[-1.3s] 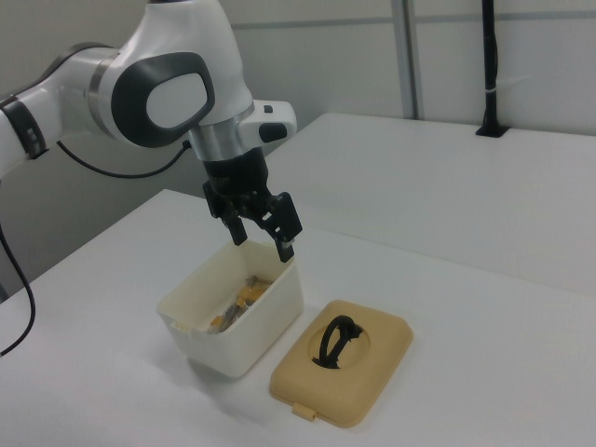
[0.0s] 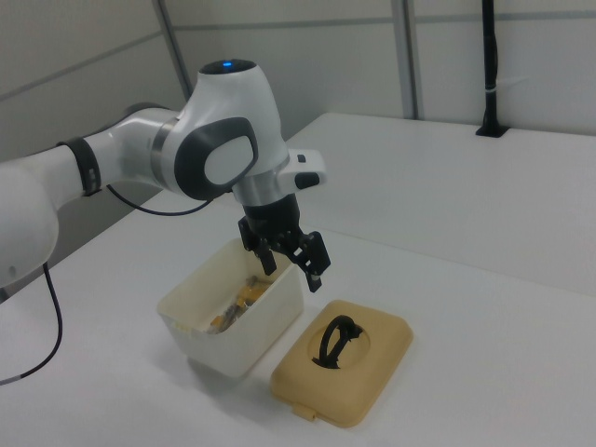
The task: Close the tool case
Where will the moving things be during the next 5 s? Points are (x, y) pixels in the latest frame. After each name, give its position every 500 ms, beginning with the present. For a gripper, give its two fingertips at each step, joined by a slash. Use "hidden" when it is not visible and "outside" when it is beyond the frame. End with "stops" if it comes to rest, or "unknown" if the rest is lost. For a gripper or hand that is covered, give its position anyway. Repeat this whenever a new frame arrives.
tan lid with black handle: (342, 361) (342, 361) (342, 361) (342, 362) (344, 364) (345, 360) (348, 335) (309, 312) (269, 288) (247, 279) (239, 279)
gripper: (316, 288)/(275, 273) (366, 334)/(325, 319) (367, 345)/(326, 332) (351, 339)/(311, 328) (351, 345)/(326, 339) (342, 340)/(336, 339) (342, 312)/(337, 311) (316, 271)/(311, 269) (263, 257)/(259, 256) (225, 259)/(221, 258) (220, 256)/(216, 255)

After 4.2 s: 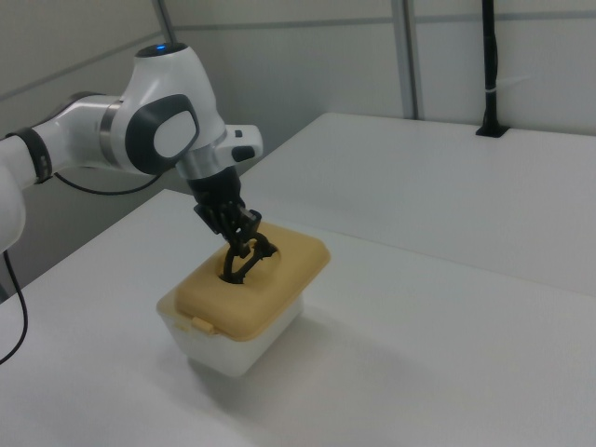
tan lid with black handle: (252, 278) (244, 279) (235, 280) (226, 280) stops
gripper: (247, 255)/(243, 253) (220, 260)/(216, 259) (215, 255)/(211, 254) (219, 258)/(215, 256) (222, 259)/(213, 255) (234, 255)/(208, 244) (253, 236)/(218, 223) (256, 251)/(218, 237) (253, 251)/(214, 237) (261, 255)/(220, 239) (263, 252)/(221, 238)

